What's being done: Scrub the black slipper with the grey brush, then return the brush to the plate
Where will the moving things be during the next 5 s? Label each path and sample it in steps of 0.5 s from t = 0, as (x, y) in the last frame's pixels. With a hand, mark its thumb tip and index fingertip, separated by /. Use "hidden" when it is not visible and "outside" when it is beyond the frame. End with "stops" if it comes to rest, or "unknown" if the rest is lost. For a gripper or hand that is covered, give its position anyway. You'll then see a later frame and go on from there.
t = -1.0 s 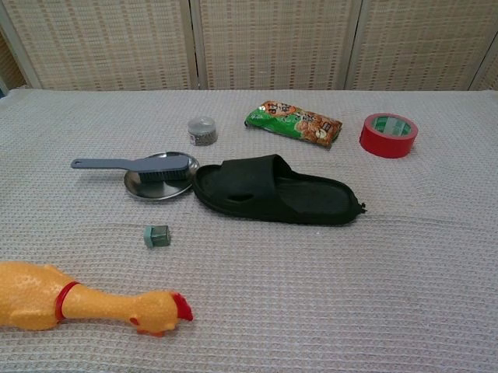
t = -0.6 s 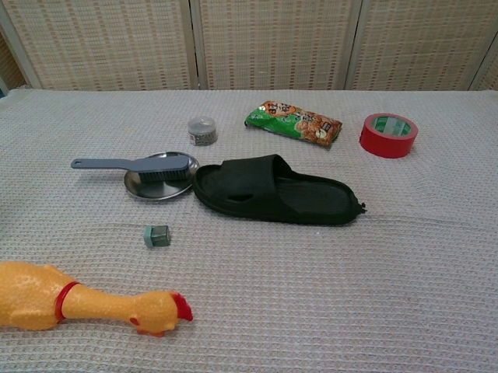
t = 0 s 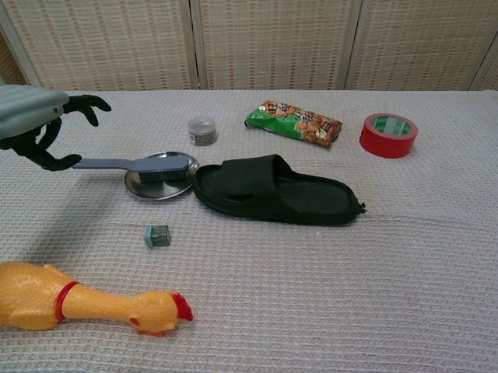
grey brush: (140, 166) (140, 166) (140, 166) (138, 166) (138, 164) (135, 159) (125, 133) (148, 132) (177, 144) (207, 159) (211, 166)
left robot hand: (79, 158)/(110, 109) (141, 169)/(162, 138) (140, 181)/(163, 152) (141, 181)/(163, 157) (142, 180)/(163, 155) (143, 173)/(159, 151) (137, 142)/(149, 122) (154, 144)/(171, 120) (182, 156)/(199, 132) (203, 172)/(227, 148) (207, 180)/(231, 155)
right robot hand: outside outside outside outside outside outside (407, 221)/(355, 181) (379, 229)/(327, 197) (369, 231)/(318, 203) (374, 229)/(323, 201) (381, 228)/(329, 200)

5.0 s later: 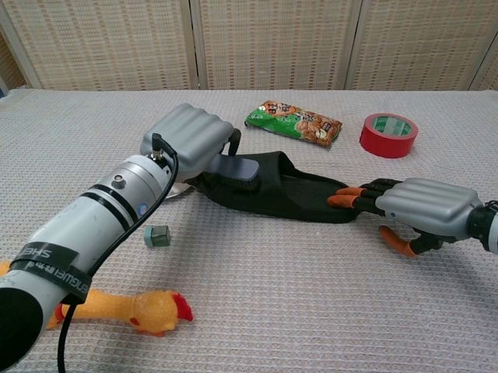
grey brush: (211, 166) (214, 166) (226, 170) (216, 165) (228, 169) (201, 145) (151, 126) (124, 147) (124, 160) (136, 164) (146, 163)
black slipper: (274, 188) (274, 188) (279, 188) (282, 187) (285, 187) stops
left robot hand: (207, 180)/(231, 155) (210, 180)/(234, 156) (218, 184)/(244, 162) (211, 182)/(236, 154) (221, 183)/(250, 159) (213, 156)/(233, 117) (162, 138)/(181, 103) (132, 160)/(152, 136) (131, 179)/(157, 149) (140, 186)/(185, 133) (134, 167)/(169, 106)
right robot hand: (381, 228)/(329, 200) (381, 229)/(328, 201) (386, 227)/(334, 200) (390, 227)/(337, 200) (394, 226)/(340, 200) (398, 224)/(345, 199) (416, 173)/(360, 142) (469, 105)/(404, 66) (494, 82)/(422, 41) (496, 88)/(429, 47) outside

